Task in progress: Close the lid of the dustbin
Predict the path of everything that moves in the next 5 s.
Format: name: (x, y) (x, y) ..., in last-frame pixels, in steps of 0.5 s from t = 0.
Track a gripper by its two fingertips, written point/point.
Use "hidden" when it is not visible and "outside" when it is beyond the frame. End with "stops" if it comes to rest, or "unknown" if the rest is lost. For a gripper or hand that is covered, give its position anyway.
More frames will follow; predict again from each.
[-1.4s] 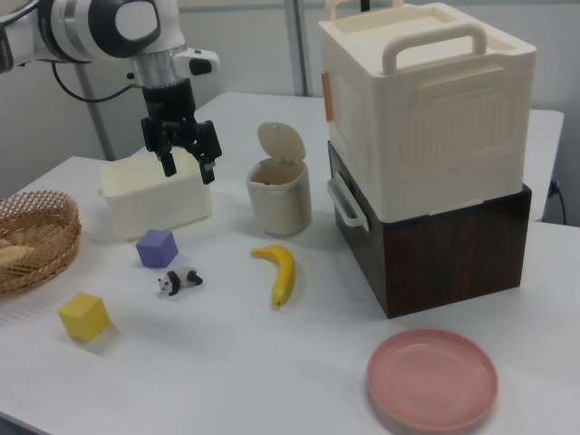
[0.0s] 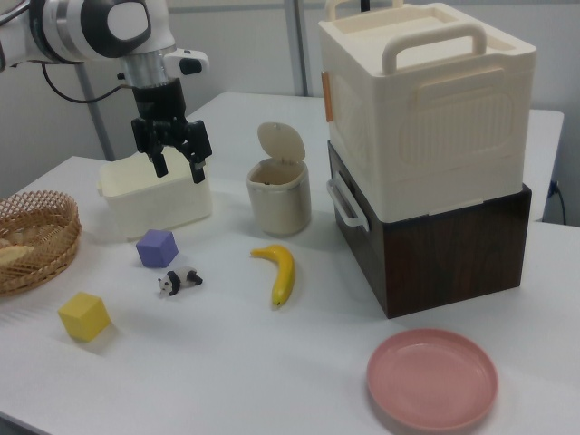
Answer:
gripper: (200, 181)/(167, 176) (194, 181)/(186, 180) (223, 150)/(219, 150) (250, 119)/(246, 118) (284, 109)/(280, 107) (292, 120)/(288, 118) (281, 110)/(277, 108) (284, 114)/(280, 113) (283, 121)/(279, 120) (284, 118)/(280, 117) (285, 116)/(281, 115)

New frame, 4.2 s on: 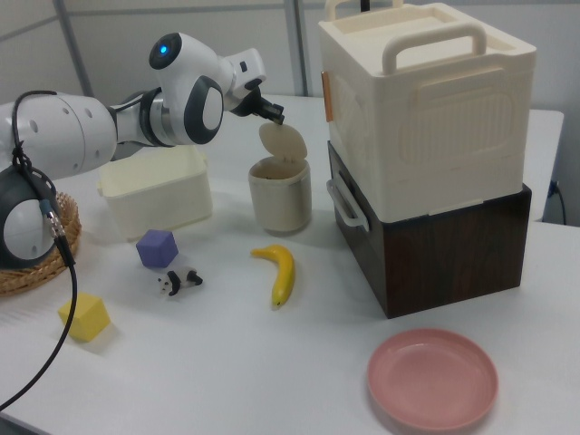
small beige dustbin with hinged lid: (281, 184) (282, 182) (283, 180) (284, 179) (290, 183) (290, 183) (290, 183) (290, 188) (291, 193) stops
gripper: (283, 121)/(279, 120) (284, 114)/(281, 113) (285, 123)/(282, 122) (286, 131)/(283, 130) (289, 120)/(286, 119) (297, 114)/(294, 113) (277, 116)/(274, 115) (277, 120)/(273, 119) (294, 148)/(291, 147) (296, 170)/(294, 169) (296, 172)/(294, 171)

